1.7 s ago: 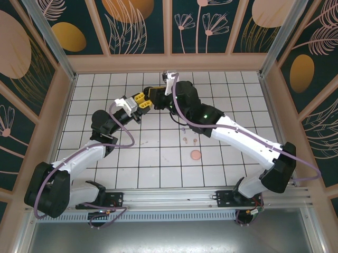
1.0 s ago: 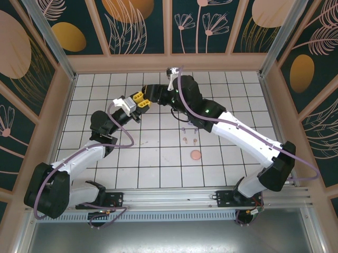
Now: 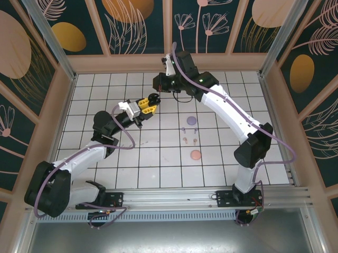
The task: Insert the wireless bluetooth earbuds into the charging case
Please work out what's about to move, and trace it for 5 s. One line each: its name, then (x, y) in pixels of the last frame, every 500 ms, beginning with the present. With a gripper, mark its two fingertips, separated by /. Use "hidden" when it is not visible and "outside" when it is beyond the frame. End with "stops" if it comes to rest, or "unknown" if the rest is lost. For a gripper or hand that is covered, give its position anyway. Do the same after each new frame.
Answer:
black charging case: (154, 99) (155, 102) (157, 105) (156, 115) (154, 121) hidden (153, 122) stops
pink charging case: (195, 154) (195, 154) (195, 154) (195, 154) (195, 154) (195, 154) (195, 154) (195, 154) (195, 154) (195, 154) (178, 150)
robot's left gripper: (154, 102)/(156, 105) (156, 104)/(158, 108) (156, 106)/(158, 108) (157, 114)/(159, 114) (154, 123)/(156, 122) (146, 123)/(156, 120) (137, 110)/(150, 108) (129, 101)/(142, 98) (124, 107)/(139, 103) stops
robot's right gripper: (153, 84)/(154, 84) (161, 96)/(162, 96) (185, 108)/(190, 109) (190, 120)/(199, 123) (191, 122)/(202, 125) (193, 129)/(207, 132) (196, 138)/(211, 140) (195, 147)/(209, 149) (190, 147)/(203, 151) (190, 153)/(201, 156) (175, 150)/(183, 149)

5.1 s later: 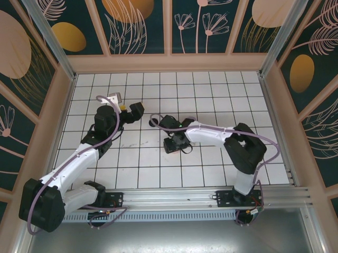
robot's left gripper: (125, 106)/(140, 103) (123, 103)/(139, 101) (117, 99)/(133, 95) (118, 99)/(134, 95) stops
robot's right gripper: (170, 149)/(178, 147) (164, 154)/(175, 147) (159, 142)/(173, 145) (161, 143)/(174, 148) (164, 147)/(176, 153) (166, 150)/(176, 154) (165, 148)/(173, 147) (169, 154)/(178, 149) (164, 148)/(177, 147) (165, 148)/(178, 151) (167, 148)/(180, 151)

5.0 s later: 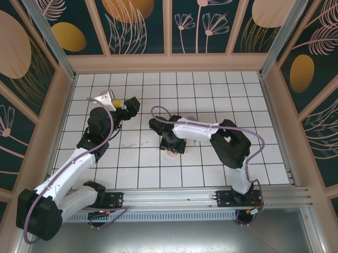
pink charging case: (173, 152) (172, 152) (172, 152) (173, 139) (174, 112) (171, 100) (163, 99) stops
robot's left gripper: (120, 100)/(135, 97) (120, 101)/(136, 97) (121, 101)/(136, 98) (125, 106)/(138, 103) (137, 105)/(147, 107) (152, 107)/(159, 111) (161, 103)/(163, 105) (162, 102)/(164, 103) (161, 101)/(163, 103) stops
robot's right gripper: (167, 149)/(180, 151) (167, 150)/(179, 151) (167, 151)/(177, 152) (167, 146)/(176, 147) (176, 106)/(183, 111) (169, 92)/(174, 99) (161, 94)/(166, 101) (158, 96)/(163, 103) (159, 96)/(164, 102) (159, 95)/(164, 102) (161, 91)/(169, 101)

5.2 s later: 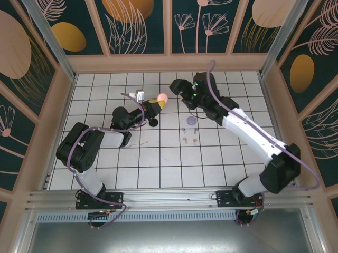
pink charging case: (162, 99) (165, 103) (167, 105) (168, 105) (168, 104) (169, 105) (169, 105) (169, 104) (170, 104) (175, 98) (176, 98)
robot's left gripper: (163, 101)/(164, 102) (166, 108)/(167, 109) (167, 108)/(168, 109) (167, 108)/(168, 109) (168, 108)/(169, 109) (169, 109)/(169, 110) (169, 109)/(170, 111) (170, 109)/(170, 110) (169, 108)/(170, 109) (167, 99)/(171, 104) (168, 88)/(174, 97)
robot's right gripper: (172, 87)/(181, 96) (176, 106)/(186, 105) (171, 109)/(179, 107) (172, 107)/(179, 105) (178, 107)/(184, 107) (176, 106)/(181, 106) (174, 107)/(178, 107) (173, 106)/(174, 106) (174, 105)/(174, 105) (180, 99)/(180, 99) (186, 97)/(187, 97)

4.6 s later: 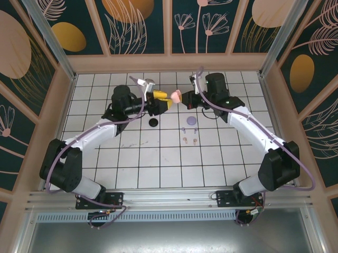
pink charging case: (176, 96) (177, 98) (177, 100) (176, 99) (175, 99) (174, 99) (170, 101) (160, 94) (150, 88) (144, 84) (144, 84)
robot's left gripper: (167, 95)/(171, 102) (169, 89)/(174, 98) (173, 97)/(176, 103) (175, 100)/(176, 105) (175, 102)/(176, 106) (174, 102)/(175, 103) (169, 106)/(170, 107) (156, 96)/(158, 98) (147, 87)/(150, 90) stops
robot's right gripper: (181, 98)/(181, 98) (187, 98)/(188, 98) (183, 99)/(183, 99) (180, 98)/(181, 98) (180, 98)/(180, 98) (179, 98)/(179, 98) (180, 96)/(190, 91) (182, 125)/(191, 124) (184, 141)/(191, 140) (182, 139)/(188, 138) (182, 139)/(187, 138)

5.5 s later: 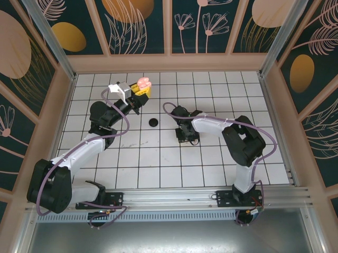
pink charging case: (144, 84) (146, 87) (148, 90) (151, 90) (154, 90) (156, 90) stops
robot's left gripper: (146, 85)/(149, 88) (146, 85)/(149, 88) (149, 90)/(152, 93) (155, 94)/(158, 98) (157, 92)/(160, 96) stops
robot's right gripper: (183, 140)/(187, 139) (183, 139)/(186, 139) (176, 108)/(179, 108) (169, 76)/(172, 75) (160, 84)/(162, 82) (155, 87)/(158, 86) (155, 89)/(158, 88) (155, 90)/(157, 88) (155, 92)/(157, 91) (151, 97)/(160, 90) (185, 85)/(197, 85)

